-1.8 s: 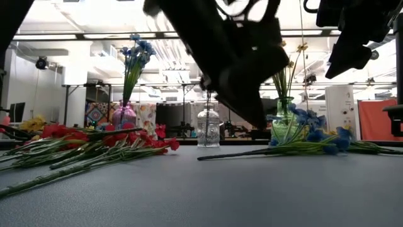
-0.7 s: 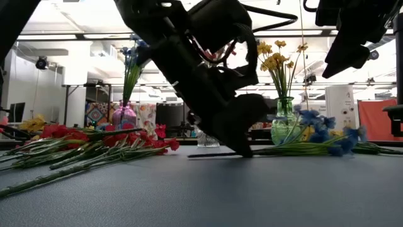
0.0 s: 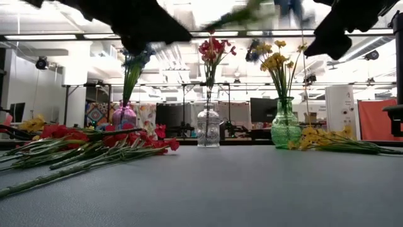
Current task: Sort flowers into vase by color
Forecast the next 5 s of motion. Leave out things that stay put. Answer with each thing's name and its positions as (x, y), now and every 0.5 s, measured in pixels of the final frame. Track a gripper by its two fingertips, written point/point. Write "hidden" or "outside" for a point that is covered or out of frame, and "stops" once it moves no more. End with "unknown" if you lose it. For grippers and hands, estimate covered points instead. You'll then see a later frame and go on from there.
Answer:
blue flower bunch: (252, 13) (151, 11) (155, 7) (170, 8) (180, 9) (211, 13) (211, 13) (211, 13) (208, 10) (195, 7) (167, 6)
robot's left gripper: (190, 37)/(190, 37) outside outside outside outside outside outside outside outside outside outside
robot's right gripper: (316, 34)/(307, 51) (254, 9)/(248, 27) outside outside outside (207, 15)/(207, 16) (207, 16)/(207, 16) (208, 16)/(209, 21) (222, 3)/(223, 15) outside/(247, 8) (264, 7)/(257, 24)

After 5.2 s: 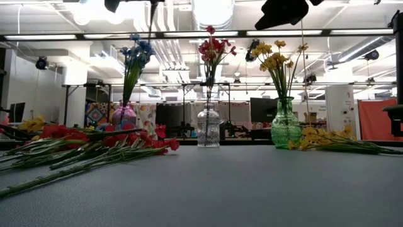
blue flower bunch: (153, 6) (136, 18) (128, 30) (127, 36) (127, 41) (127, 44) (126, 47) (125, 53) (125, 55) stops
robot's left gripper: outside (147, 17)/(148, 17) (135, 37)/(135, 37) (134, 42)/(134, 42) (133, 48)/(134, 48) (134, 51)/(134, 51) (133, 55)/(134, 55) (132, 62)/(132, 62) (131, 64)/(132, 64) (130, 69)/(130, 69) (130, 70)/(130, 70)
robot's right gripper: (265, 12)/(258, 27) (257, 1)/(252, 20) outside/(247, 11) outside/(247, 12) outside/(247, 14) outside/(248, 14) outside/(248, 16) outside/(248, 17) outside/(248, 18) outside/(248, 18) (253, 7)/(249, 25)

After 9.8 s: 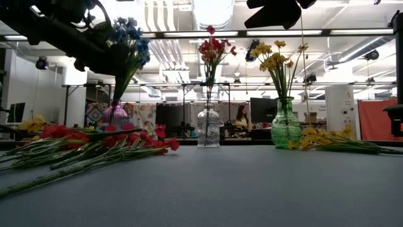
blue flower bunch: (128, 73) (131, 73) (133, 73) (136, 73) (137, 74) (135, 74) (131, 73) stops
robot's left gripper: (127, 76)/(128, 76) (127, 76)/(127, 76) (124, 76)/(130, 76) (122, 77)/(132, 77) (119, 78)/(132, 78) (120, 78)/(132, 77) (112, 83)/(124, 81) (109, 78)/(121, 74) (95, 78)/(106, 72) (91, 69)/(100, 60) (101, 54)/(103, 45)
robot's right gripper: (250, 7)/(247, 25) (250, 7)/(247, 25) (250, 7)/(247, 25) (250, 7)/(247, 25) (250, 7)/(247, 25) (250, 7)/(247, 25) (249, 7)/(247, 25) (249, 6)/(247, 25) (259, 24)/(261, 45) (332, 88)/(347, 94) (342, 114)/(362, 112)

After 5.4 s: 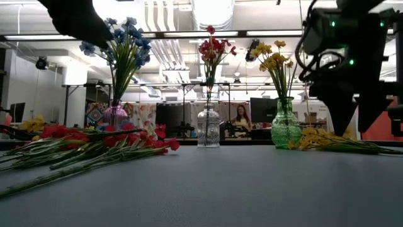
yellow flower bunch: (338, 143) (333, 144) (331, 145) (331, 145) (331, 145) (331, 145) (330, 145) (329, 146) (325, 145) (316, 129) (275, 32)
robot's right gripper: (340, 134)/(361, 130) (336, 141)/(353, 145) (354, 136)/(369, 141) (352, 136)/(367, 141) (350, 135)/(365, 140) (331, 129)/(346, 137) (329, 132)/(345, 138) (330, 154)/(347, 154) (328, 155)/(336, 154) (341, 135)/(341, 135) (270, 37)/(270, 37)

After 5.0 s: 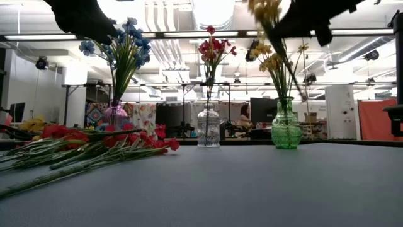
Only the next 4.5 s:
yellow flower bunch: (275, 32) (288, 28) (290, 34) (287, 45) (286, 55) (286, 58) (286, 58) (286, 61) (286, 64) (285, 69)
robot's right gripper: (270, 37)/(270, 37) (286, 30)/(286, 31) (285, 35)/(285, 35) (280, 47)/(281, 47) (282, 58)/(283, 58) (283, 61)/(284, 62) (283, 62)/(284, 62) (281, 64)/(287, 65) (278, 72)/(289, 73) (275, 78)/(289, 82)

